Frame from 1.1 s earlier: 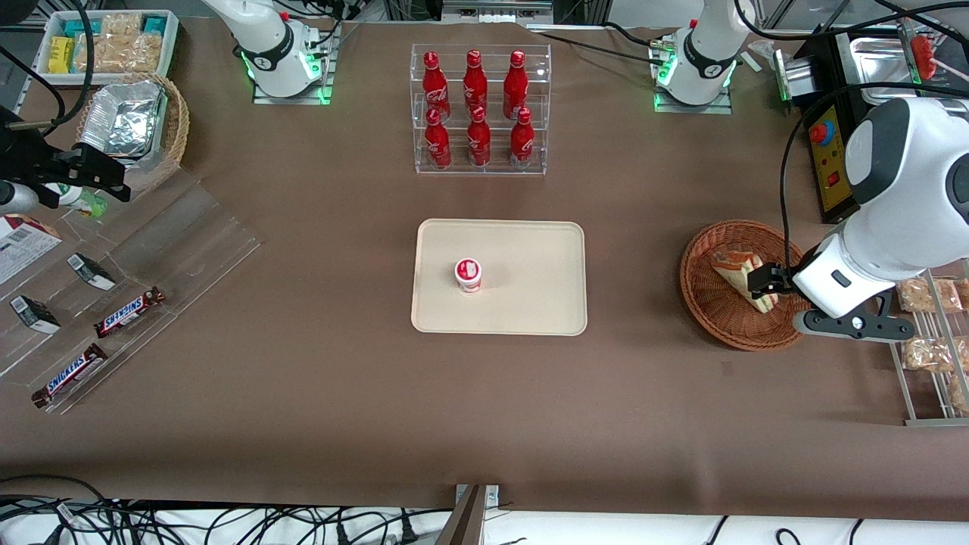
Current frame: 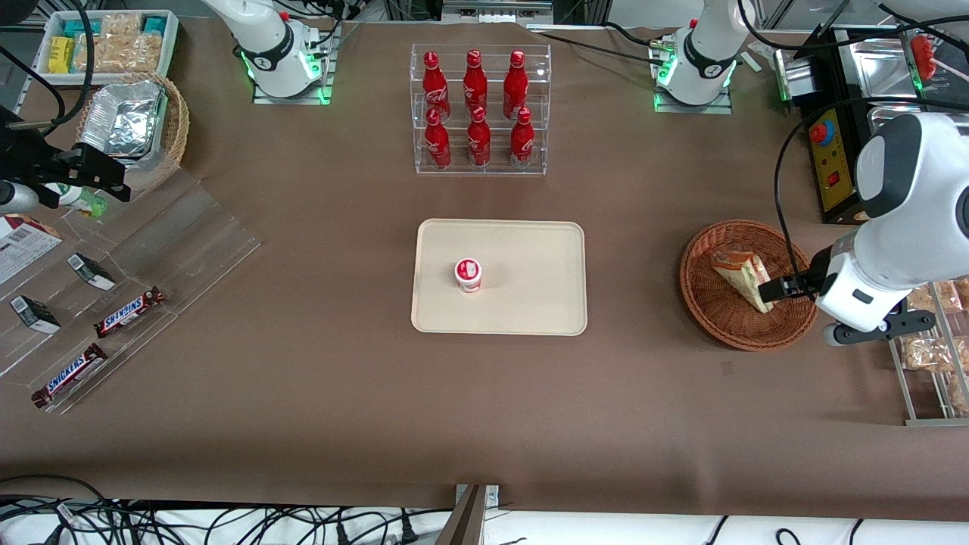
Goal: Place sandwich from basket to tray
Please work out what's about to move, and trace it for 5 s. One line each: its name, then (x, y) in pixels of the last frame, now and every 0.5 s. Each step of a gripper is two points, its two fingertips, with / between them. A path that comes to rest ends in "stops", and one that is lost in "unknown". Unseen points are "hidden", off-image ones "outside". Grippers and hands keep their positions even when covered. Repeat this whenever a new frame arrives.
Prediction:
wrapped triangular sandwich: (743, 279) (743, 279) (743, 279) (743, 279) (743, 279) (743, 279) (746, 279) (728, 281) (667, 283) (618, 284) (570, 284)
right gripper: (762, 285)/(763, 298) (759, 297)/(766, 308) (757, 309)/(769, 318) (750, 300)/(765, 302) (743, 291)/(761, 286) (737, 283)/(757, 272) (737, 280)/(756, 272) (714, 276)/(735, 271) (654, 275)/(675, 273) (606, 278)/(627, 277) (558, 281)/(580, 281)

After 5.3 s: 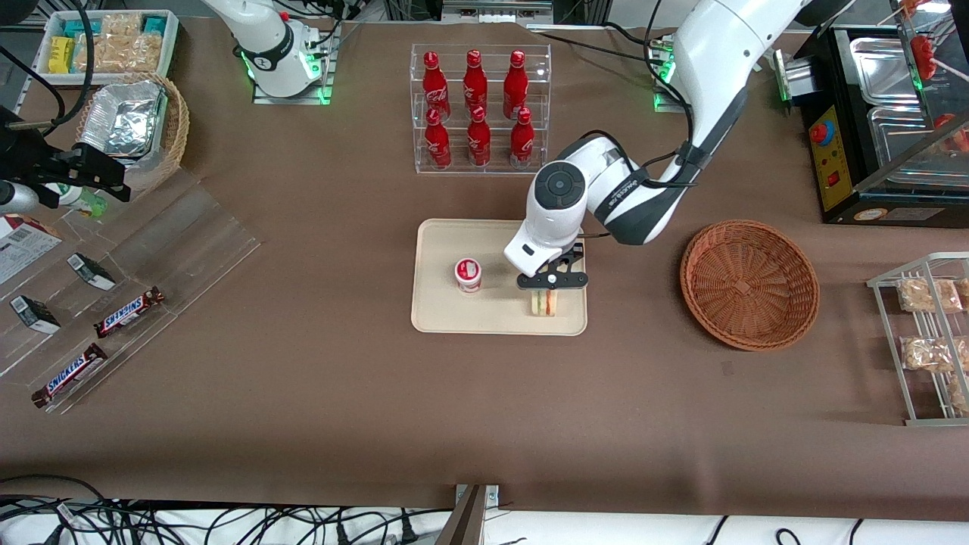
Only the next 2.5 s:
right gripper: (531, 283)/(553, 283) (534, 283)/(557, 283) (537, 282)/(562, 282) (542, 282)/(569, 282) (601, 287)/(625, 287) (660, 292)/(682, 292)

